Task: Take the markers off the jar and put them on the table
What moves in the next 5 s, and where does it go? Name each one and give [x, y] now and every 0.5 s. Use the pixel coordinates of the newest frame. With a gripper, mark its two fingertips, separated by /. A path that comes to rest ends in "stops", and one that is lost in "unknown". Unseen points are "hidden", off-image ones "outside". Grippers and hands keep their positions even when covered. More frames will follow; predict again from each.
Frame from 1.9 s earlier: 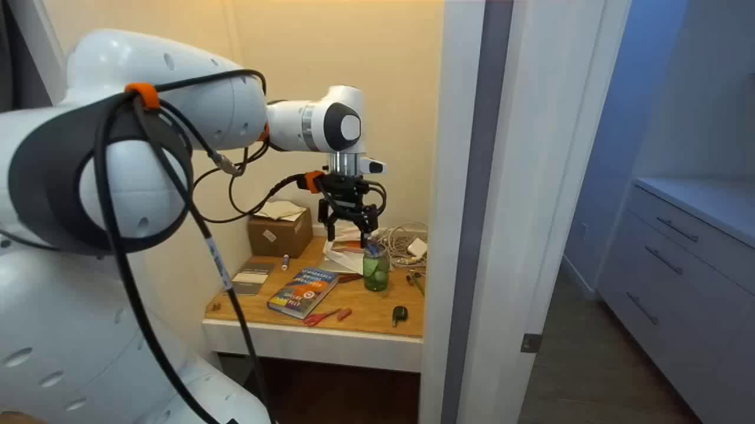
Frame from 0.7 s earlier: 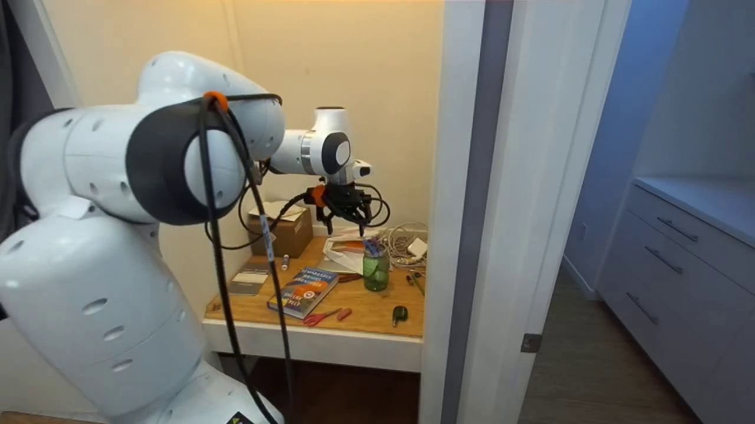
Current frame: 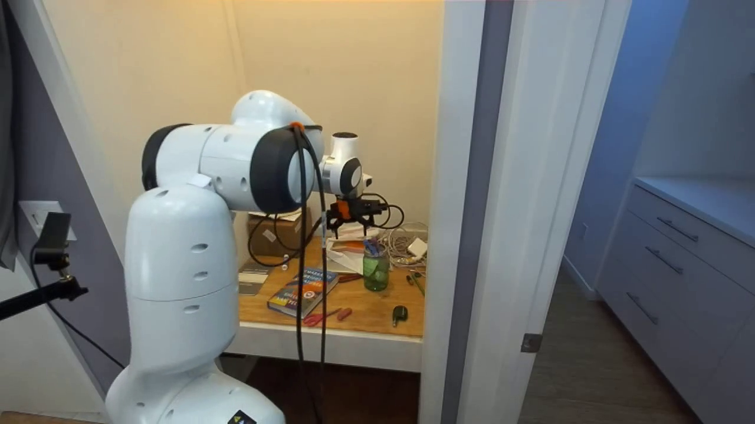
gripper: [365, 234]/[339, 238] [370, 234]/[346, 238] [374, 235]/[351, 240] [376, 240]/[354, 245] [378, 241]/[356, 245] [380, 242]/[358, 247] [381, 244]/[359, 248] stops

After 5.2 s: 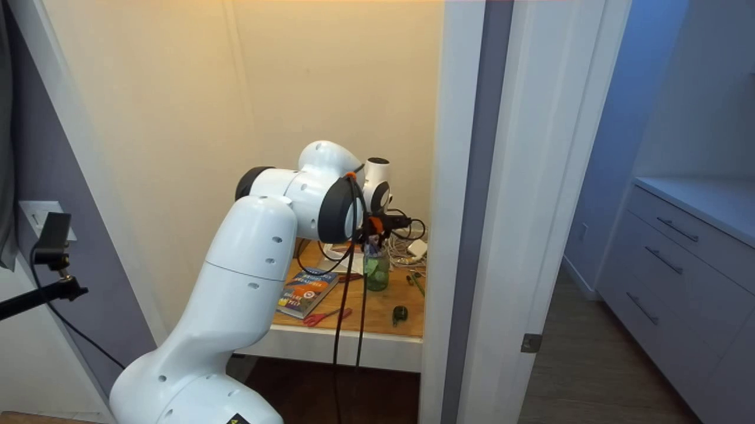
blue markers: [374, 257] [374, 256] [374, 256] [373, 251] [366, 240] [354, 255] [345, 273] [345, 281] [347, 293] [351, 302] [354, 303]
gripper: [380, 247]/[364, 250] [378, 248]/[365, 251] [376, 249]/[367, 251] [377, 246]/[368, 248] [371, 238]/[362, 239] [358, 257]/[348, 258] [351, 279]/[341, 280] [351, 281]/[340, 281] [353, 295]/[343, 296] [356, 300]/[347, 302] [359, 302]/[350, 304]

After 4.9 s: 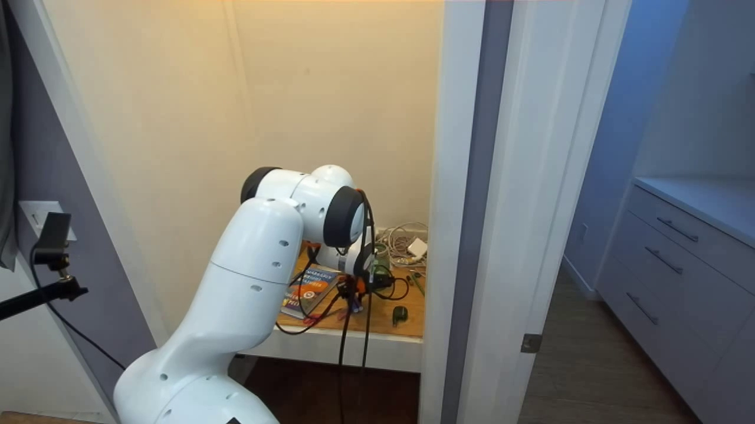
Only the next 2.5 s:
gripper: [359, 301]/[350, 303] [363, 300]/[345, 304] [365, 297]/[342, 302] [361, 285]/[339, 290] [359, 264]/[335, 270] [355, 260]/[330, 264]

